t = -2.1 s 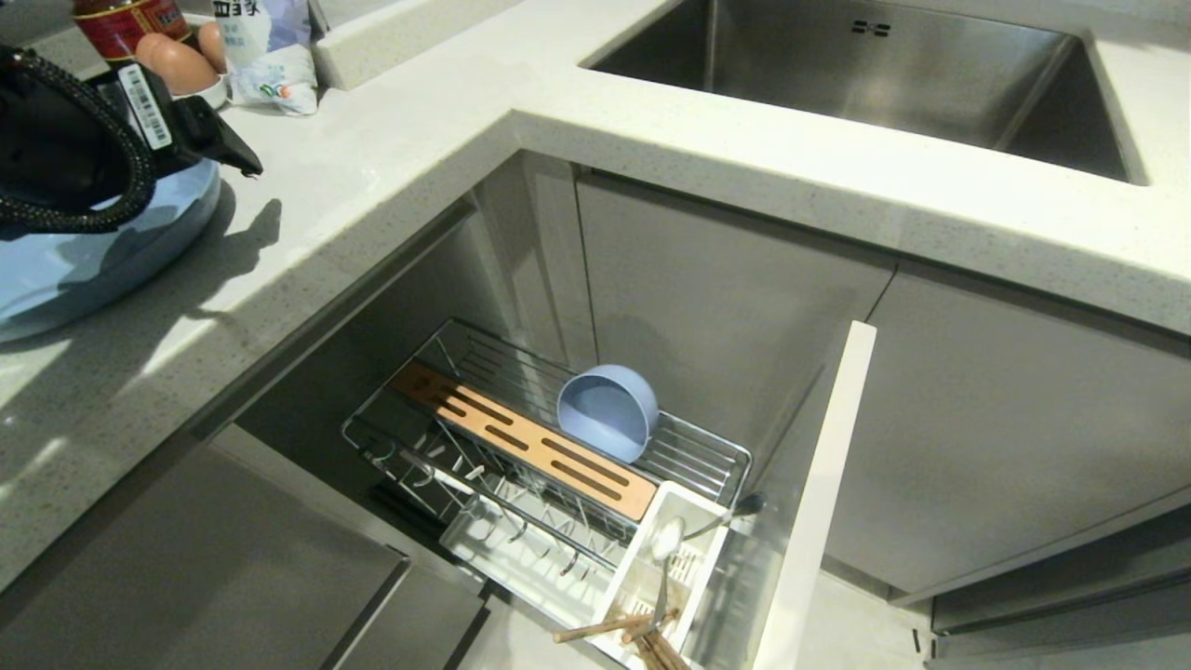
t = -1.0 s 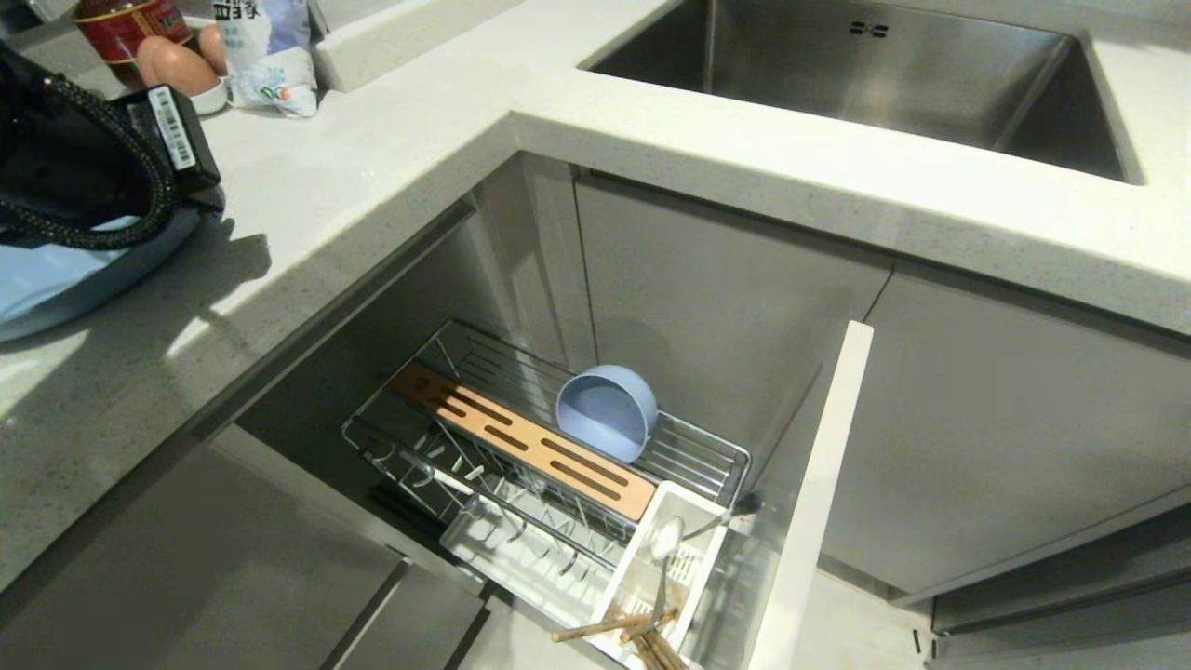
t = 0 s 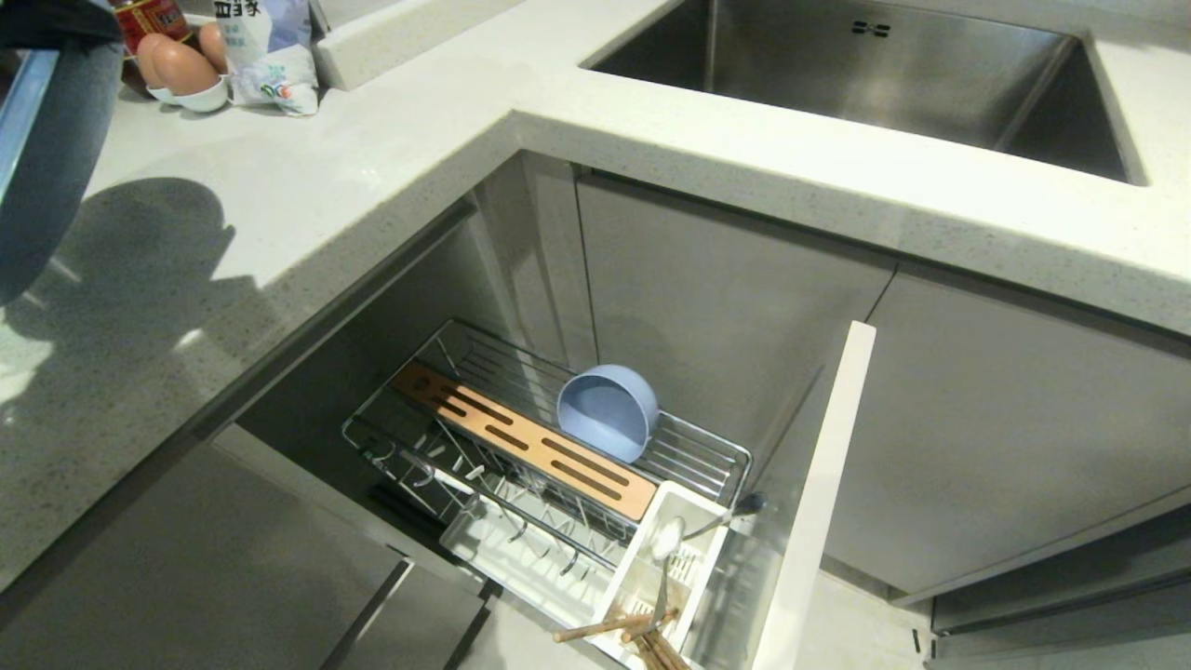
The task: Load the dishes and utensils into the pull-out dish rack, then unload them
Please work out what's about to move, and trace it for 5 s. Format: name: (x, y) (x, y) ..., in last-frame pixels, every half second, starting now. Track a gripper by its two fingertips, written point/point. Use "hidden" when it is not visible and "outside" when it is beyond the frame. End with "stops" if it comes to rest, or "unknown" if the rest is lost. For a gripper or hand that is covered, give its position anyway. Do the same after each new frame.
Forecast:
blue plate: (33, 145) (230, 123) (426, 100) (540, 262) (532, 404) (529, 439) (532, 457) (529, 481) (526, 468) (524, 459) (518, 474)
robot's left gripper: (79, 8)/(83, 7) outside outside (516, 87)/(518, 83) (495, 246)/(496, 243) (487, 322)/(488, 320) (493, 343)/(494, 340) (487, 378)/(487, 376) (474, 353)/(474, 351) (472, 350)/(472, 348) (473, 370)/(474, 368)

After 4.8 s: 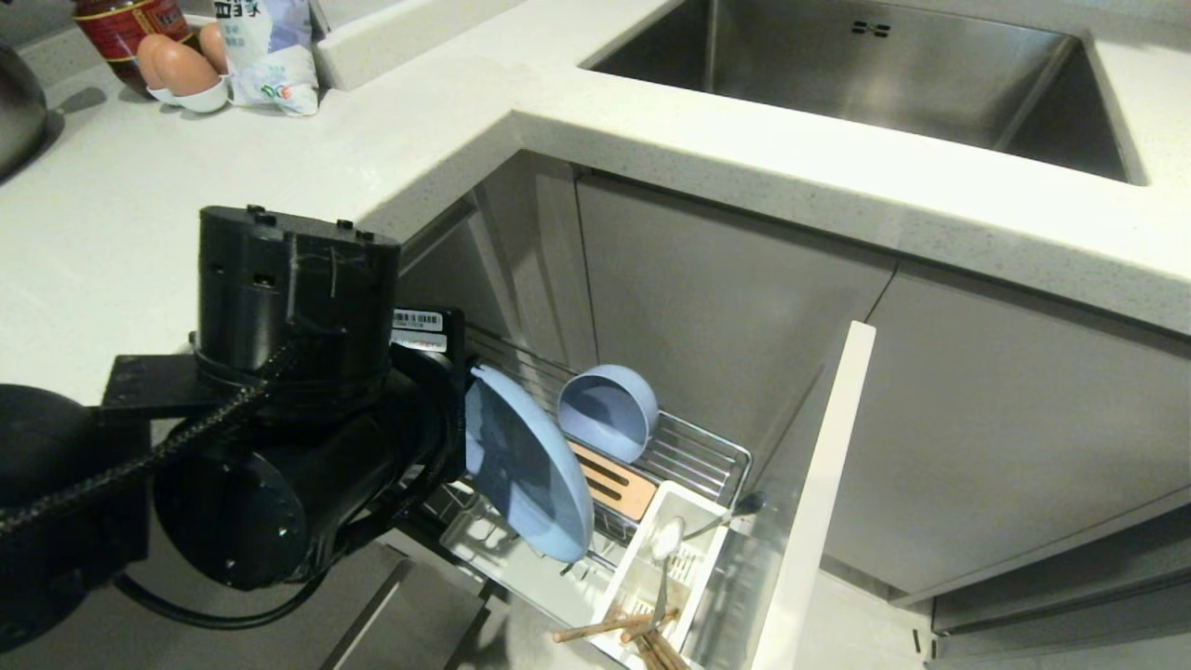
blue plate: (523, 463) (514, 472) (518, 433) (527, 457) (533, 474) stops
robot's left gripper: (472, 362)/(472, 360) (474, 366)/(474, 364) (458, 332)/(458, 330) (468, 371)/(468, 369) (479, 396)/(480, 395) (485, 424)/(485, 422) (475, 459)/(487, 401) (430, 468)/(451, 367) (368, 347)/(373, 311) outside outside

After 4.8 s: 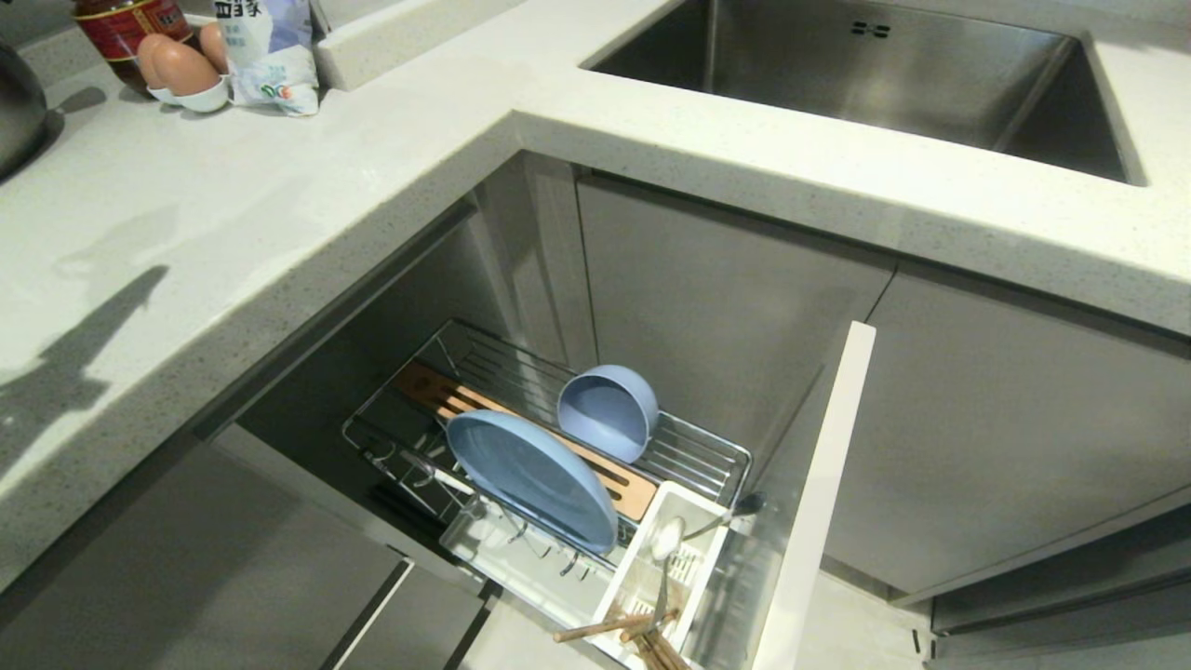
robot's left gripper: outside outside outside outside outside outside outside outside outside (182, 94)/(183, 92) (438, 312)/(440, 311)

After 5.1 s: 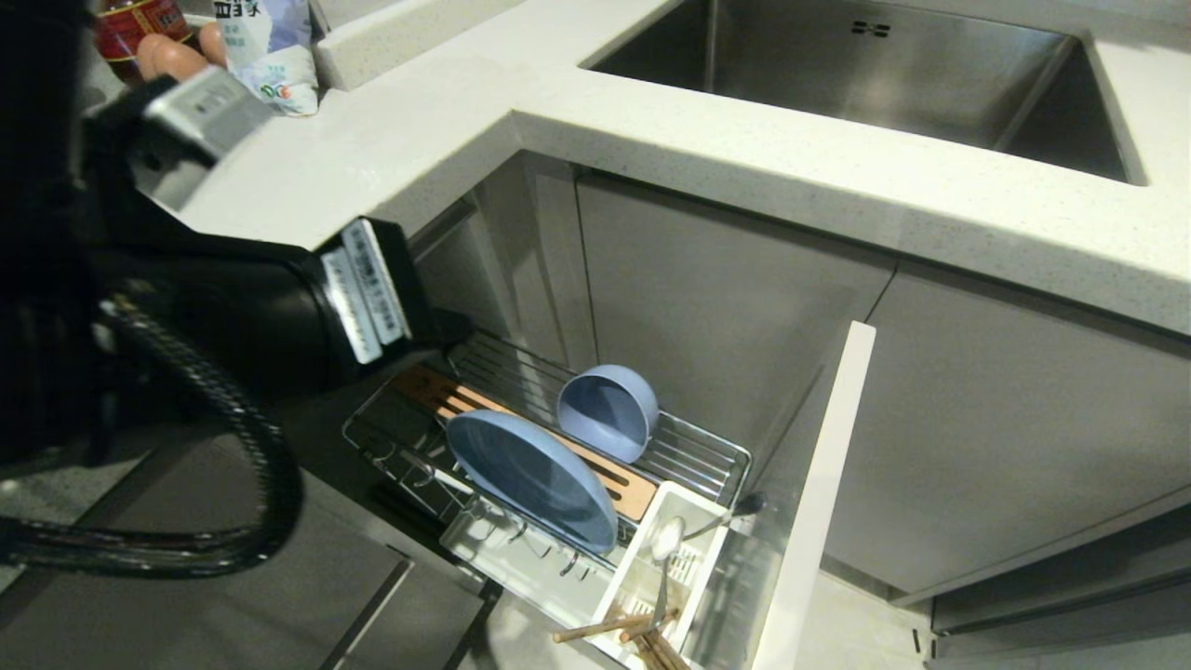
blue plate: (532, 482) (532, 482) (532, 482) (532, 482) (534, 481) (535, 474) (517, 384) (489, 263) (386, 86) (212, 36) (33, 65)
robot's left gripper: (460, 332)/(463, 331) (516, 433)/(568, 415) (512, 474)/(602, 445) (513, 468)/(607, 434) (538, 461)/(585, 445) (551, 447)/(575, 439) (545, 364)/(555, 360) (531, 214)/(544, 206) outside outside outside/(1, 58)

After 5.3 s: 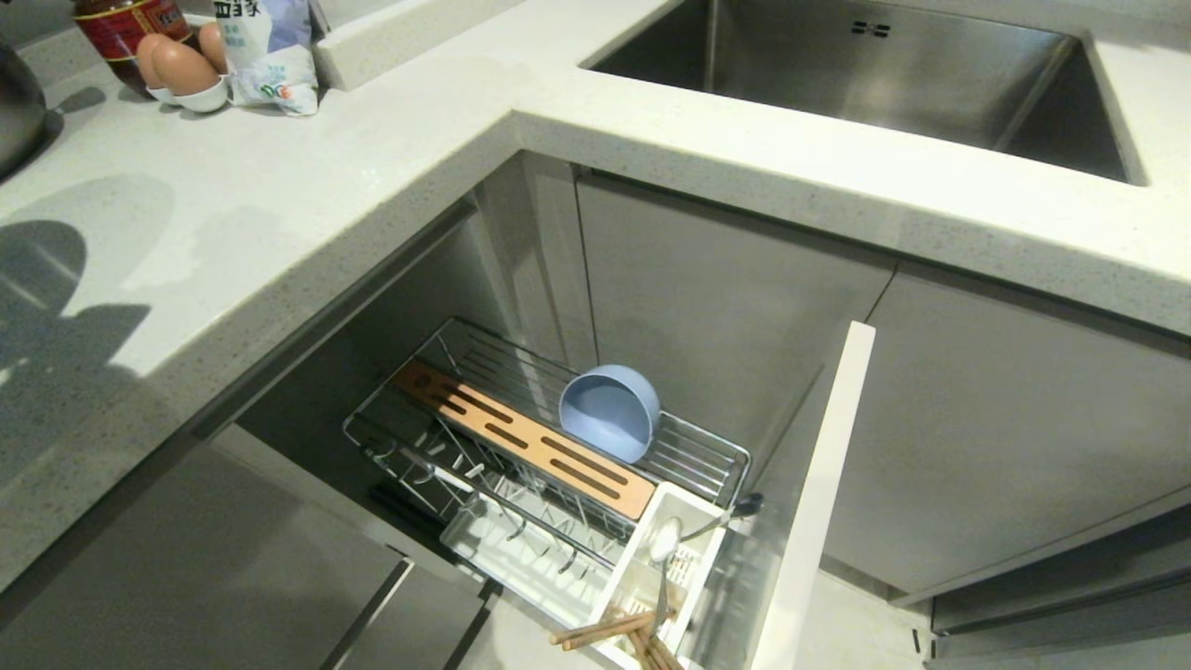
blue plate: hidden hidden (0, 232) (0, 276) (0, 280) (0, 285) (0, 285) (0, 285) hidden (0, 285) (0, 285)
robot's left gripper: outside outside outside outside outside/(163, 326) (173, 126)/(213, 94) (293, 187)/(295, 185) (526, 354)/(528, 353) (570, 435)/(593, 426) (575, 442)/(645, 411) (595, 424)/(669, 388)

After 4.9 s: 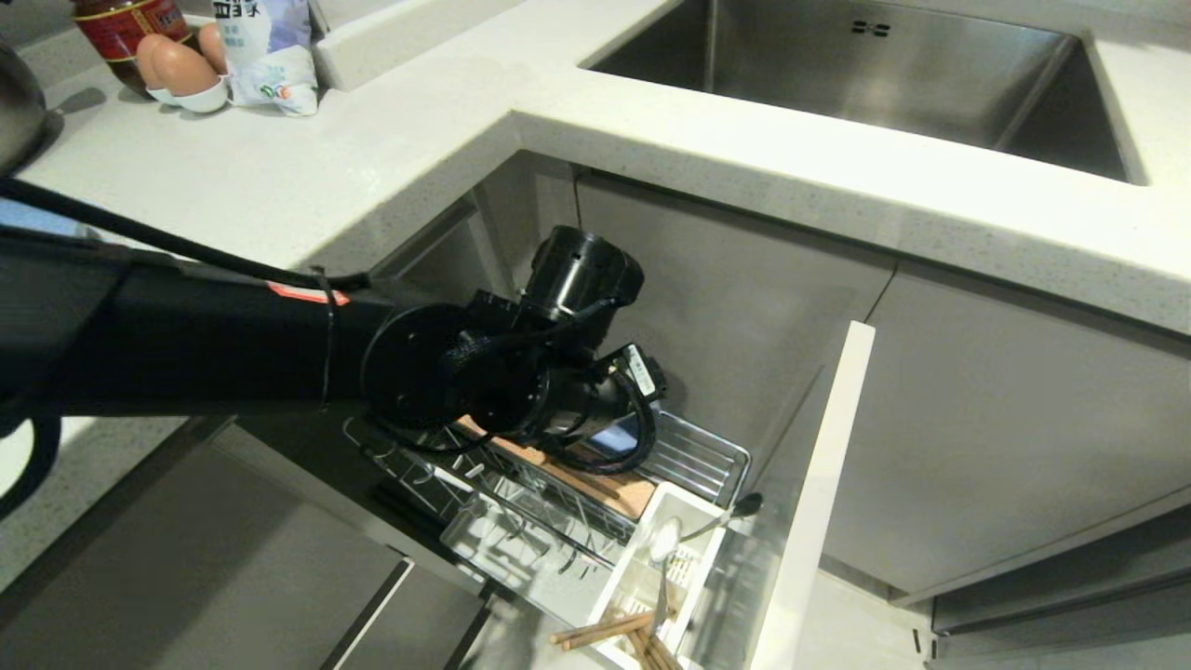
blue bowl: (608, 413) (608, 413) (608, 411) (597, 375) (577, 316) (250, 62) hidden hidden hidden (4, 253) (4, 253)
robot's left gripper: (590, 424)/(664, 389) (594, 422)/(669, 387) (624, 406)/(637, 400) (652, 381)/(653, 380) (638, 290)/(640, 290) outside outside outside outside outside outside

